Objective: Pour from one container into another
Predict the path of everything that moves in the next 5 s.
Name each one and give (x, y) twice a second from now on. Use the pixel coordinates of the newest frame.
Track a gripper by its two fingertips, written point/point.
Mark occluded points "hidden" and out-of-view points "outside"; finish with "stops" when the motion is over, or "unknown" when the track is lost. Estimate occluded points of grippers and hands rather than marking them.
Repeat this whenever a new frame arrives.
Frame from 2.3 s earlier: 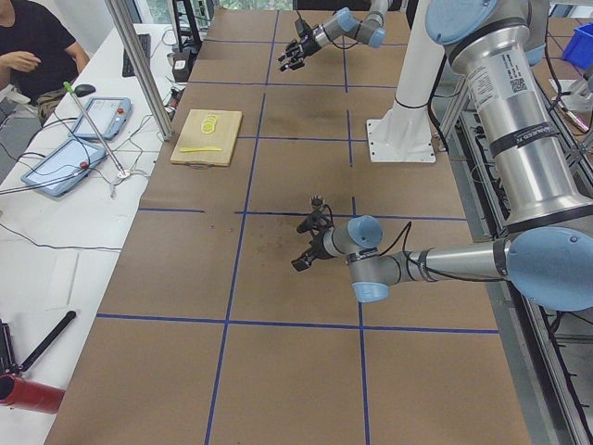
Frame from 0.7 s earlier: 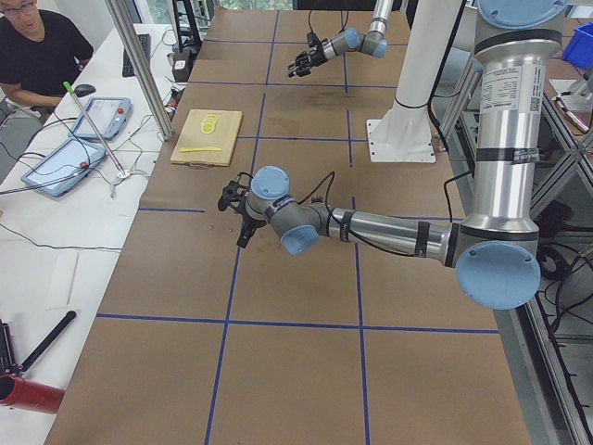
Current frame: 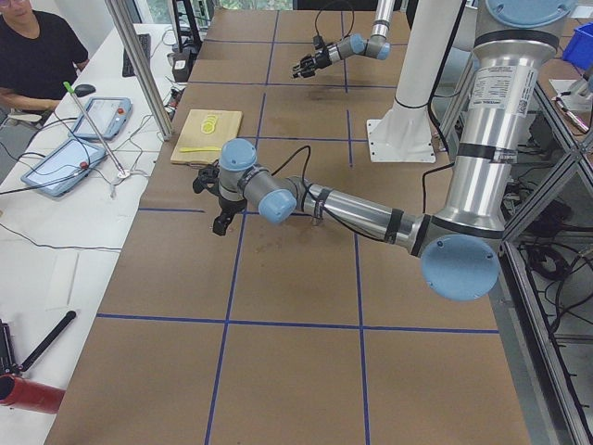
small clear glass cup: (296, 71) (299, 75) (302, 78) (304, 80) stops
robot's right gripper: (293, 78)/(292, 72) (296, 81)/(295, 75) (300, 85)/(300, 79) (301, 87)/(300, 81) (301, 88)/(300, 82) stops

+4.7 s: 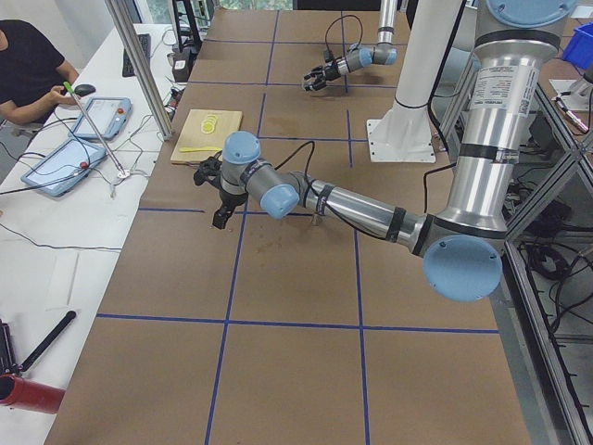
robot's left gripper: (222, 227)/(238, 206) (222, 227)/(238, 205) (222, 227)/(238, 206) (224, 233)/(240, 211) (229, 245)/(245, 223) (227, 256)/(245, 233) (236, 244)/(251, 219) (235, 242)/(249, 216) (238, 246)/(251, 219) stops
robot's right gripper: (305, 91)/(304, 81) (307, 87)/(305, 79) (313, 74)/(311, 67) (321, 61)/(318, 55) (314, 41)/(311, 36) (298, 23)/(294, 16) (287, 6)/outside (289, 5)/outside (292, 8)/(290, 1) stops

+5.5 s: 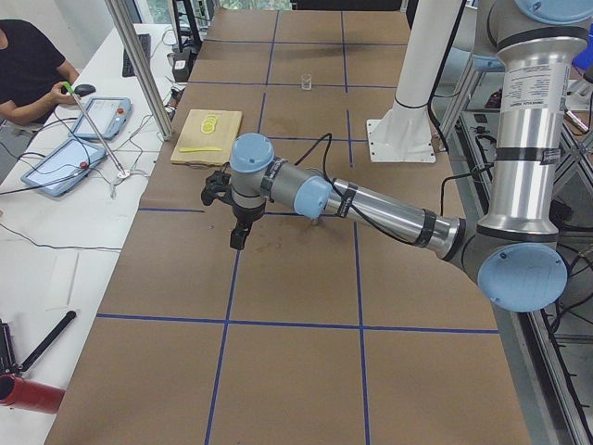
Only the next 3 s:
robot's left gripper: (239, 249)/(252, 222) (238, 251)/(251, 224) (239, 251)/(252, 224) (243, 258)/(255, 231) (251, 281)/(262, 252) (251, 314)/(262, 282) (255, 310)/(263, 277)

